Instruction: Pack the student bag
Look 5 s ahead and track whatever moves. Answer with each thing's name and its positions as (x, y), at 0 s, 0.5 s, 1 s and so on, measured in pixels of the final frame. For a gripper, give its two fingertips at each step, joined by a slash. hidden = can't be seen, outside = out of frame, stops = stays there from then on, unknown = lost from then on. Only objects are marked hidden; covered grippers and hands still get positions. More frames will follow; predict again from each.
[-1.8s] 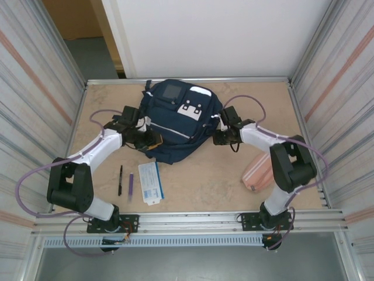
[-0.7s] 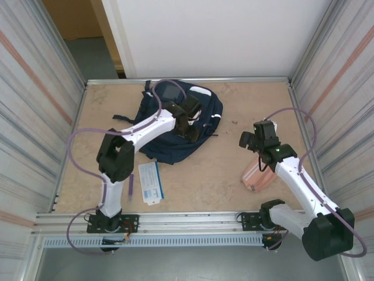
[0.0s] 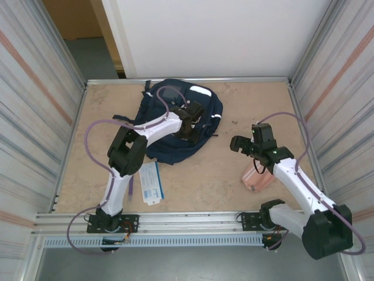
robot's left gripper: (184, 137)/(192, 139) (191, 135)/(191, 135) (186, 131)/(186, 131) (186, 131)/(186, 131) stops
robot's right gripper: (235, 143)/(254, 148) (221, 143)/(239, 147) (209, 129)/(218, 128) (201, 128)/(209, 126) (198, 131)/(206, 126) (201, 129)/(204, 128) (201, 134)/(205, 131) (201, 133)/(206, 129) (201, 130)/(205, 127) (200, 133)/(202, 132) (202, 130)/(203, 129)

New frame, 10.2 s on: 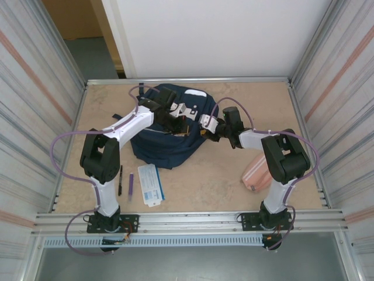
navy backpack: (173, 124) (173, 125) (173, 125) (173, 125) (175, 124) (180, 121) stops
robot's left gripper: (187, 132)/(187, 132) (187, 133)/(187, 133) (187, 134)/(187, 134) (187, 133)/(188, 133) (189, 131)/(189, 131) (201, 128)/(201, 128) (195, 118)/(198, 117) (181, 143)/(189, 142) (179, 153)/(189, 154) (185, 147)/(194, 148) (180, 150)/(185, 150)
robot's right gripper: (201, 131)/(204, 125) (202, 128)/(203, 126) (203, 126)/(203, 126) (197, 138)/(197, 138) (189, 148)/(189, 148) (187, 150)/(187, 150) (181, 151)/(186, 151) (199, 148)/(212, 147) (217, 134)/(235, 141) (212, 139)/(228, 145) (212, 139)/(228, 145)

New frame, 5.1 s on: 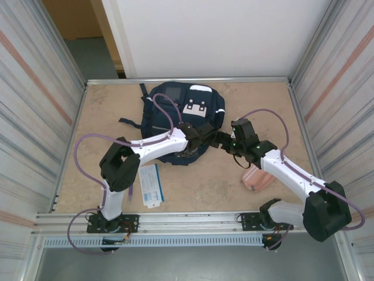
navy backpack: (182, 121) (182, 122) (185, 125) (187, 127) (187, 128) (188, 128) (191, 126) (195, 126) (196, 126) (192, 124) (188, 121)
robot's left gripper: (180, 150)/(185, 150) (185, 150)/(185, 150) (204, 140)/(204, 140) (204, 142)/(205, 143) (204, 144)/(204, 145) (198, 146)/(198, 146) (165, 142)/(165, 142) (187, 145)/(188, 145) (186, 143)/(187, 143) (159, 128)/(159, 128) (153, 117)/(153, 117)
robot's right gripper: (212, 140)/(227, 146) (211, 140)/(227, 146) (203, 126)/(214, 138) (213, 133)/(221, 143) (206, 139)/(210, 145) (209, 140)/(209, 140) (216, 134)/(217, 136) (202, 139)/(212, 152) (205, 142)/(205, 143) (200, 138)/(200, 138) (197, 129)/(197, 129)

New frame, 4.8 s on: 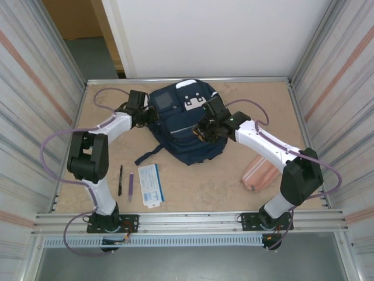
white and blue stationery packet: (151, 186) (151, 186) (151, 186) (151, 186) (152, 184) (154, 180) (158, 170) (161, 160) (168, 153) (187, 153) (210, 136)
robot's left gripper: (155, 116)/(155, 116) (152, 123)/(157, 121) (142, 150)/(150, 147) (143, 193)/(150, 190) (150, 191)/(150, 191) (149, 192)/(152, 189) (151, 167)/(158, 162) (157, 153)/(157, 153) (174, 150)/(174, 150) (185, 153)/(186, 154) (183, 139)/(194, 147)
robot's right gripper: (196, 131)/(199, 135) (191, 130)/(201, 136) (178, 149)/(190, 150) (161, 182)/(169, 182) (153, 182)/(161, 183) (157, 182)/(158, 182) (162, 158)/(162, 158) (160, 163)/(162, 163) (178, 150)/(182, 148) (193, 136)/(193, 136) (234, 119)/(234, 119)

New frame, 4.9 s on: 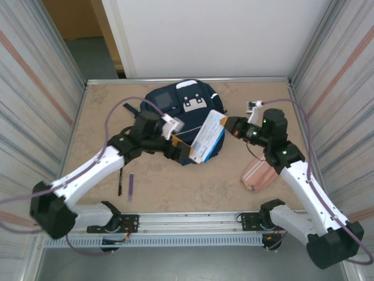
navy backpack: (185, 118) (184, 118) (184, 117) (185, 118) (189, 122) (193, 126) (196, 126) (196, 127) (192, 126) (187, 124) (183, 119)
white and blue stationery packet: (208, 136) (217, 137) (227, 137) (224, 141) hidden hidden hidden (190, 115) (186, 114) (182, 114) hidden
robot's left gripper: (182, 142)/(192, 150) (181, 128)/(192, 140) (187, 130)/(193, 139) (191, 118)/(191, 118) (194, 106)/(195, 107) (195, 106)/(195, 106) (194, 107)/(194, 107) (187, 102)/(187, 103) (183, 103)/(183, 103) (179, 112)/(179, 112) (192, 129)/(197, 132)
robot's right gripper: (222, 121)/(222, 121) (259, 122)/(259, 122) (257, 124)/(257, 124) (241, 128)/(241, 128) (221, 120)/(221, 120) (201, 115)/(201, 115) (198, 108)/(198, 110) (198, 108)/(200, 117) (204, 111)/(208, 120) (237, 113)/(243, 123) (263, 155)/(272, 168)

